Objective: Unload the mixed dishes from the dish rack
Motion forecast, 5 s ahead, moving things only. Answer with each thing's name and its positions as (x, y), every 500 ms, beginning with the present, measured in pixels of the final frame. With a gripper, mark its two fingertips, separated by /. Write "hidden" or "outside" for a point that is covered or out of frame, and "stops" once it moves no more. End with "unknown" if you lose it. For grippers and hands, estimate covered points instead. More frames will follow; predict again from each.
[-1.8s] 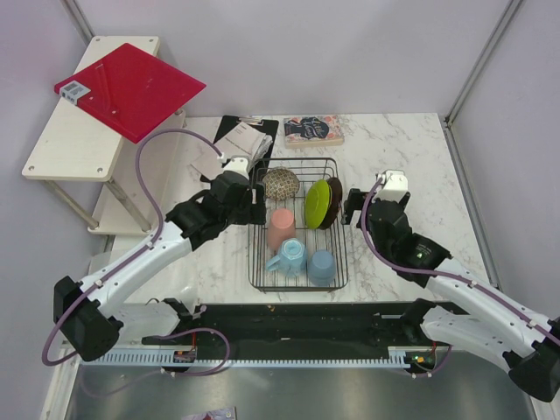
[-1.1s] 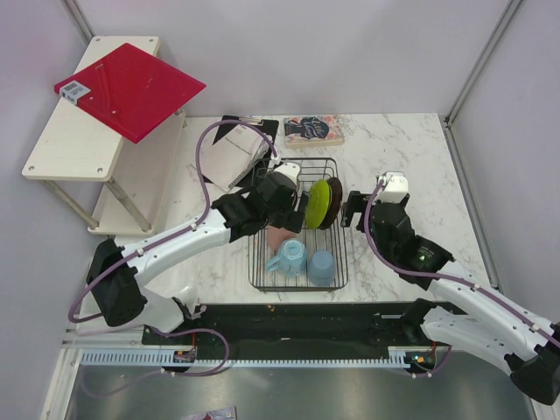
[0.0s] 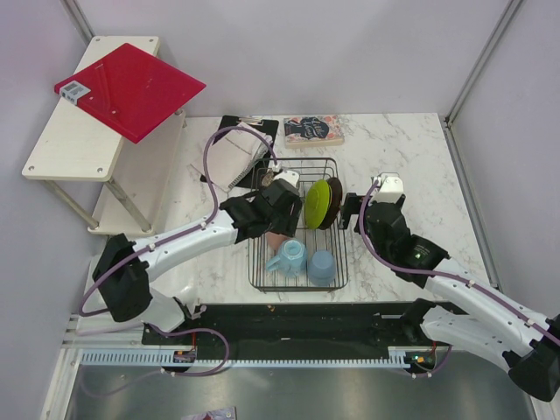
pink cup: (281, 229) (294, 196) (318, 180) (325, 185) (326, 189) (325, 193) (343, 179) (391, 132) (394, 133) (398, 154) (398, 159)
robot's left gripper: (271, 218)/(293, 225) (275, 184)/(298, 191) (299, 172)/(312, 176) (316, 168)/(312, 172) (313, 178)/(307, 183) (310, 182)/(305, 186) (312, 170)/(317, 168) (281, 191)/(303, 181) (272, 195)/(296, 190) (269, 199)/(294, 195) (269, 204)/(295, 200)
robot's right gripper: (342, 208)/(373, 208) (346, 202)/(378, 203) (367, 199)/(389, 202) (362, 205)/(381, 205) (353, 193)/(369, 189) (328, 193)/(331, 192) (358, 182)/(358, 182) (407, 132)/(407, 132) (405, 140)/(405, 140) (413, 162)/(414, 162) (406, 166)/(413, 171)

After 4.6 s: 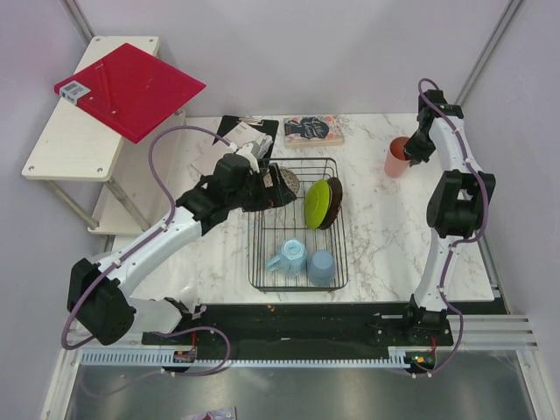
light blue mug: (290, 258) (290, 258) (290, 258) (290, 258) (290, 258) (290, 258) (290, 258) (290, 258) (290, 254) (293, 239) (294, 212)
robot's left gripper: (269, 201)/(294, 197) (269, 204)/(295, 200) (270, 205)/(295, 201) (264, 204)/(290, 199) (261, 211)/(284, 203) (277, 227)/(303, 236) (279, 242)/(304, 255) (281, 251)/(304, 265) (277, 250)/(300, 263) (278, 228)/(302, 242) (277, 205)/(292, 205)
robot's right gripper: (411, 165)/(412, 165) (401, 166)/(413, 174) (399, 147)/(415, 159) (357, 134)/(386, 145) (355, 171)/(382, 180) (346, 198)/(371, 200) (343, 211)/(368, 211) (343, 214)/(368, 215) (343, 215)/(368, 216) (344, 209)/(368, 209) (353, 204)/(377, 204)

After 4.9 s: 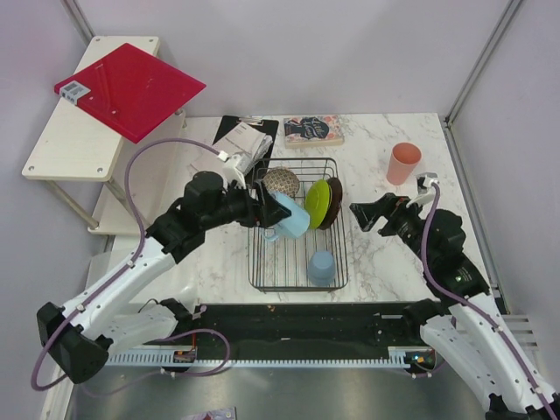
light blue mug: (288, 217) (310, 200) (312, 197) (311, 198) (310, 199) (320, 205) (348, 201) (386, 196) (417, 198) (429, 188) (431, 180)
robot's left gripper: (272, 210)/(291, 212) (298, 193)/(303, 192) (302, 188)/(303, 187) (302, 190)/(303, 189) (301, 192)/(301, 190) (299, 198)/(302, 197) (284, 196)/(299, 195) (276, 205)/(302, 214) (265, 205)/(292, 213) (265, 209)/(293, 219) (265, 210)/(293, 220)
robot's right gripper: (352, 205)/(375, 204) (351, 208)/(372, 207) (340, 203)/(354, 200) (328, 193)/(335, 190) (314, 199)/(315, 198) (330, 203)/(332, 202) (374, 185)/(377, 186) (405, 194)/(408, 195) (434, 202)/(436, 203) (447, 196)/(449, 198) (445, 185)/(447, 187)

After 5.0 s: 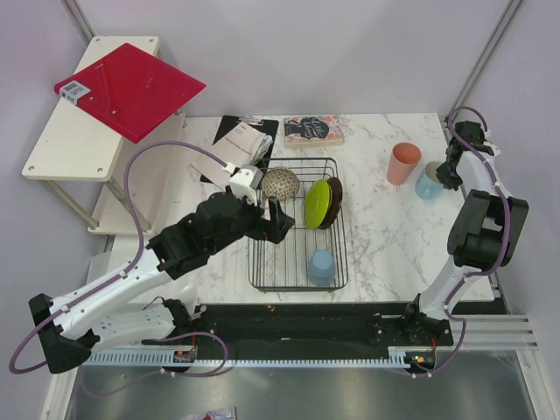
blue tumbler: (321, 268) (321, 268) (321, 268) (321, 268) (321, 268) (321, 267) (317, 261) (310, 227) (310, 205) (313, 197) (312, 198)
robot's left gripper: (265, 210)/(293, 220) (265, 211)/(294, 220) (266, 211)/(294, 220) (276, 223)/(304, 235) (306, 246)/(331, 264) (311, 253)/(333, 269) (308, 247)/(327, 261) (283, 190)/(296, 199) (299, 194)/(298, 198) (305, 187)/(302, 191) (305, 190)/(302, 192)
robot's right gripper: (445, 185)/(447, 187) (441, 177)/(449, 185) (450, 153)/(460, 168) (385, 174)/(399, 185) (369, 201)/(388, 207) (363, 212)/(381, 218) (362, 210)/(380, 216) (359, 207)/(372, 208) (352, 207)/(358, 202) (334, 205)/(338, 200) (312, 197)/(315, 195)

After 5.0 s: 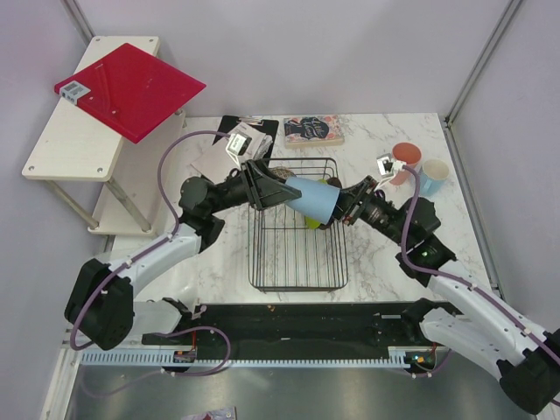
blue tumbler: (312, 199) (335, 188) (375, 194) (399, 203) (403, 203) (404, 200) stops
robot's left gripper: (305, 190)/(301, 193) (300, 194)/(303, 194) (261, 205)/(284, 200) (251, 216)/(275, 212) (251, 217)/(275, 213) (250, 220)/(275, 215) (251, 221)/(276, 216) (251, 221)/(276, 216) (251, 218)/(276, 214) (248, 189)/(278, 188) (268, 182)/(297, 185)
robot's right gripper: (314, 196)/(317, 194) (340, 194)/(340, 194) (396, 193)/(396, 193) (412, 213)/(412, 213) (415, 212)/(415, 212) (412, 211)/(414, 213) (413, 204)/(419, 211) (415, 195)/(423, 202) (399, 173)/(409, 183) (334, 193)/(349, 194) (331, 204)/(347, 204)

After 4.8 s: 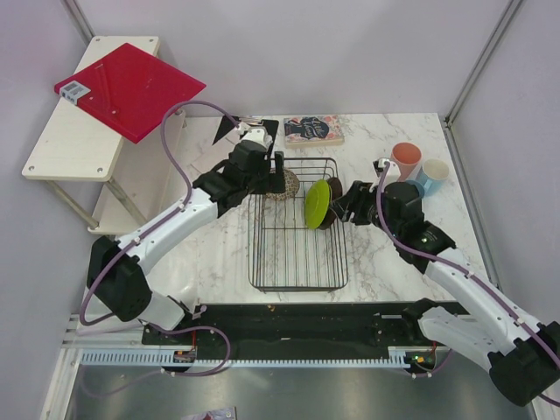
green plate: (318, 204) (318, 204) hidden hidden (318, 204) (318, 204) (318, 204) (318, 204) (319, 203) (319, 191) (335, 190)
robot's left gripper: (255, 181)/(284, 181) (292, 200)/(320, 207) (287, 204)/(315, 210) (301, 207)/(325, 219) (285, 204)/(313, 214) (256, 210)/(287, 212) (256, 216)/(285, 218) stops
robot's right gripper: (330, 204)/(346, 203) (338, 197)/(355, 198) (337, 196)/(351, 198) (342, 192)/(356, 193) (342, 194)/(354, 196) (332, 198)/(340, 199) (322, 202)/(330, 203) (318, 204)/(325, 205) (318, 205)/(320, 206) (319, 193)/(320, 193) (331, 193)/(332, 192)

